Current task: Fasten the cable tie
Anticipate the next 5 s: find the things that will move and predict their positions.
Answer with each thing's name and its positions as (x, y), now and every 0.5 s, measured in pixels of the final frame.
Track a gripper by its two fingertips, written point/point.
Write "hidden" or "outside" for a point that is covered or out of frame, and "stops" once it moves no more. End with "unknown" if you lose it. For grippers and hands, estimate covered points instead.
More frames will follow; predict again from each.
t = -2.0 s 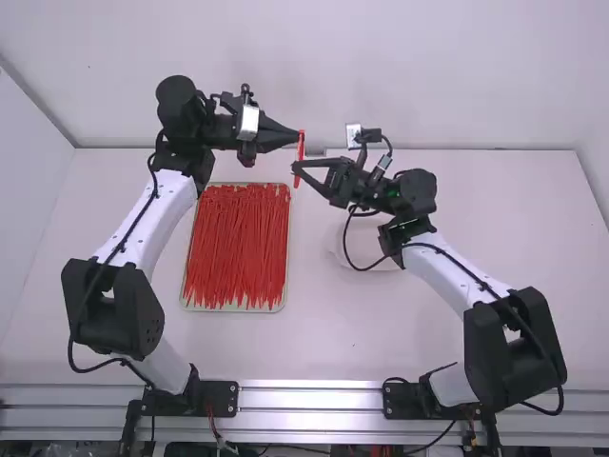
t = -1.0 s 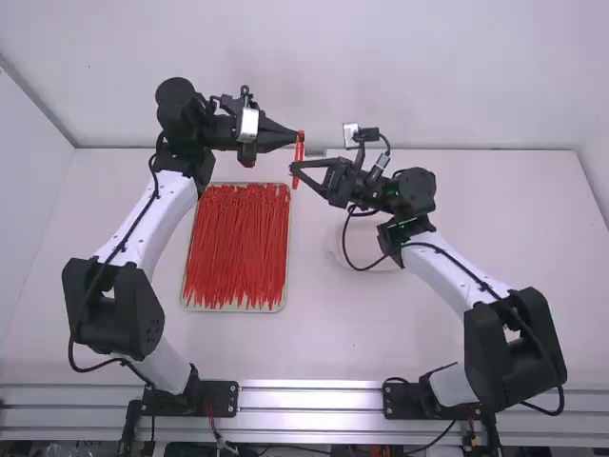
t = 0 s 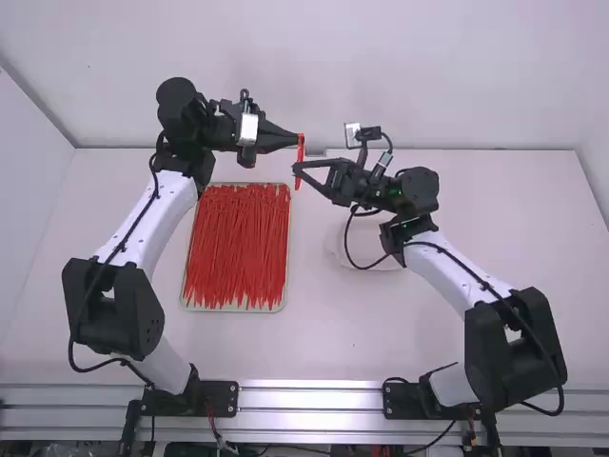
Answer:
red cable tie: (300, 161) (300, 160) (301, 160) (302, 160) (304, 161) (307, 158) (308, 162) (307, 175) (307, 178) stops
robot's left gripper: (303, 140)/(303, 140) (303, 142)/(303, 142) (303, 144)/(303, 144) (308, 146)/(308, 146) (310, 151)/(310, 151) (313, 150)/(313, 150) (312, 156)/(312, 156) (312, 170)/(312, 170) stops
robot's right gripper: (296, 166)/(296, 166) (297, 163)/(297, 163) (301, 160)/(301, 160) (302, 157)/(302, 157) (303, 156)/(303, 156) (305, 157)/(305, 157) (306, 158)/(306, 158) (312, 150)/(313, 140) (311, 151)/(312, 140) (302, 153)/(302, 148) (306, 150)/(306, 150)

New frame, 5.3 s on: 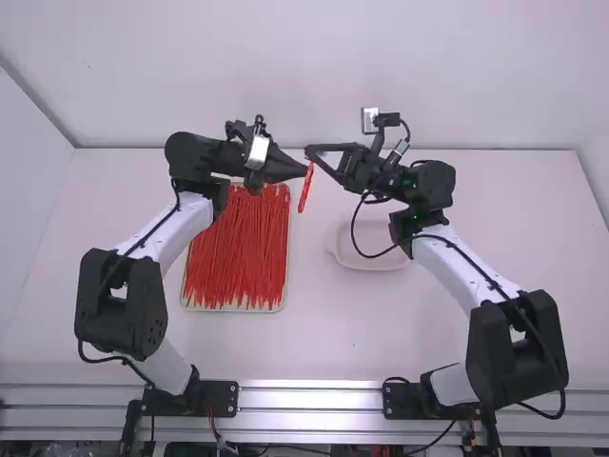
red cable tie: (306, 181) (313, 179) (316, 169) (319, 158) (316, 147) (308, 137) (301, 127) (300, 117) (300, 107) (325, 105) (350, 131)
robot's left gripper: (312, 173)/(312, 173) (317, 173)/(317, 173) (318, 176)/(318, 176) (318, 188)/(318, 188) (313, 202)/(313, 202) (299, 190)/(299, 190) (296, 165)/(296, 165) (297, 155)/(297, 155) (297, 154)/(297, 154) (295, 127)/(296, 162) (292, 158)/(300, 171)
robot's right gripper: (309, 148)/(309, 148) (308, 140)/(308, 140) (306, 122)/(306, 122) (324, 96)/(324, 96) (329, 92)/(334, 89) (309, 125)/(319, 123) (302, 137)/(312, 133) (287, 139)/(292, 134) (291, 137)/(291, 137) (316, 130)/(316, 130) (341, 155)/(341, 155)

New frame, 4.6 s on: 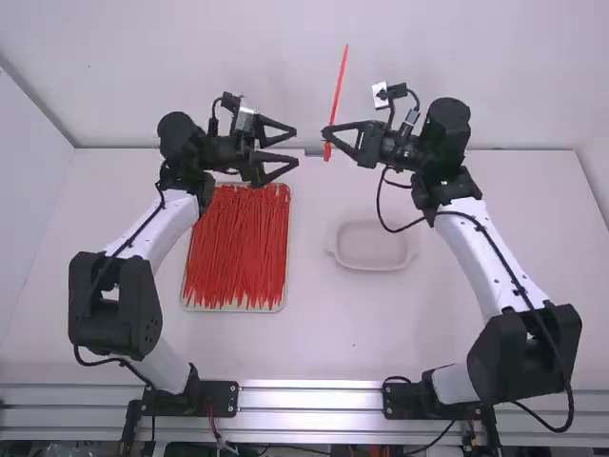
red cable tie: (336, 104) (354, 138) (364, 174) (369, 204) (373, 234) (375, 241) stops
robot's left gripper: (296, 132)/(297, 161) (290, 167)/(300, 177) (281, 187)/(297, 197) (267, 203)/(290, 211) (265, 204)/(288, 211) (255, 208)/(281, 214) (233, 207)/(263, 213) (224, 205)/(256, 213) (210, 207)/(237, 212) (189, 216)/(205, 217) (198, 253)/(200, 253)
robot's right gripper: (325, 132)/(325, 132) (345, 161)/(345, 161) (353, 192)/(353, 192) (368, 222)/(368, 222) (375, 230)/(383, 232) (372, 229)/(405, 236) (368, 227)/(406, 231) (371, 226)/(409, 228) (411, 247)/(440, 249) (421, 273)/(435, 273) (435, 262)/(438, 262)

